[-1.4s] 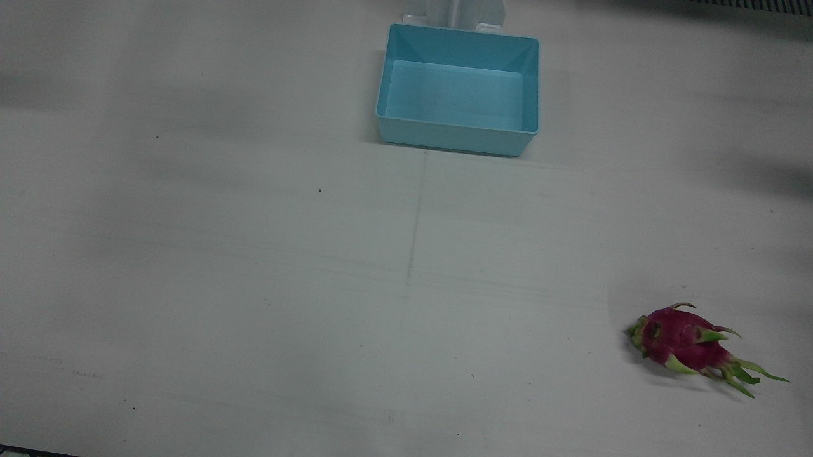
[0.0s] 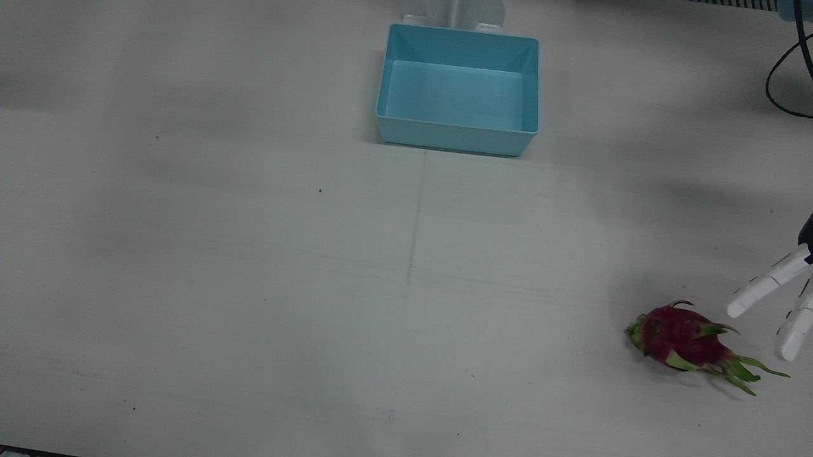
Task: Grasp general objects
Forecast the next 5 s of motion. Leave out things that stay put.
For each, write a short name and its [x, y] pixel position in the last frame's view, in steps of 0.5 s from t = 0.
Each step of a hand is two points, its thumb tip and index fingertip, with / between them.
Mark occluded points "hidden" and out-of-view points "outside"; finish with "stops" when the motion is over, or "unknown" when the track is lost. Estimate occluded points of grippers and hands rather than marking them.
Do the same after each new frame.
pink dragon fruit: [689, 340] [689, 340] [689, 340] [689, 340] [689, 338] [690, 337] [689, 336] [687, 334] [691, 329] [699, 321] [707, 313]
five-fingered robot hand: [812, 211]/[733, 311] [748, 227]/[674, 329] [690, 241]/[632, 349] [663, 252]/[632, 368] [662, 260]/[644, 379] [661, 269]/[655, 390] [663, 273]/[662, 387] [667, 273]/[664, 373] [664, 273]/[671, 364] [657, 274]/[683, 358] [650, 274]/[694, 351]

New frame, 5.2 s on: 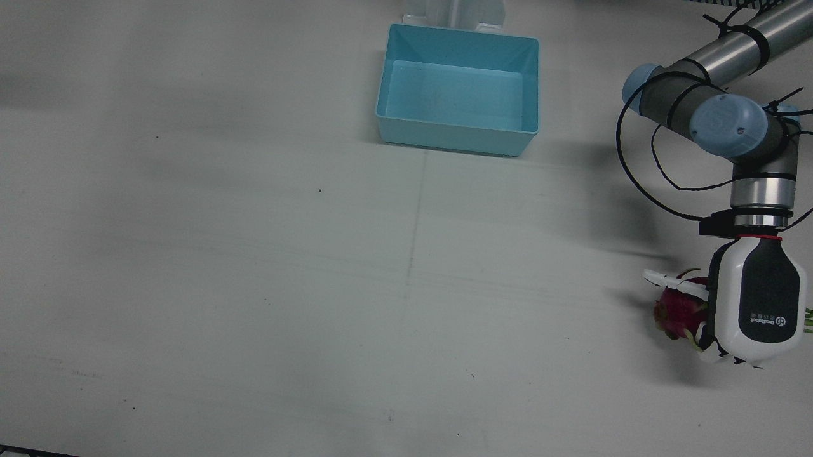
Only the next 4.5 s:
pink dragon fruit: [711, 310] [725, 272] [739, 233] [742, 189] [680, 115] [611, 72] [542, 30] [501, 35] [482, 78] [471, 102]
five-fingered robot hand: [647, 274]/[700, 348] [673, 219]/[720, 310] [700, 164]/[741, 272] [717, 104]/[743, 226] [672, 29]/[645, 140] [601, 17]/[572, 85] [530, 5]/[499, 30] [496, 4]/[455, 18] [491, 11]/[434, 37] [488, 15]/[422, 48]

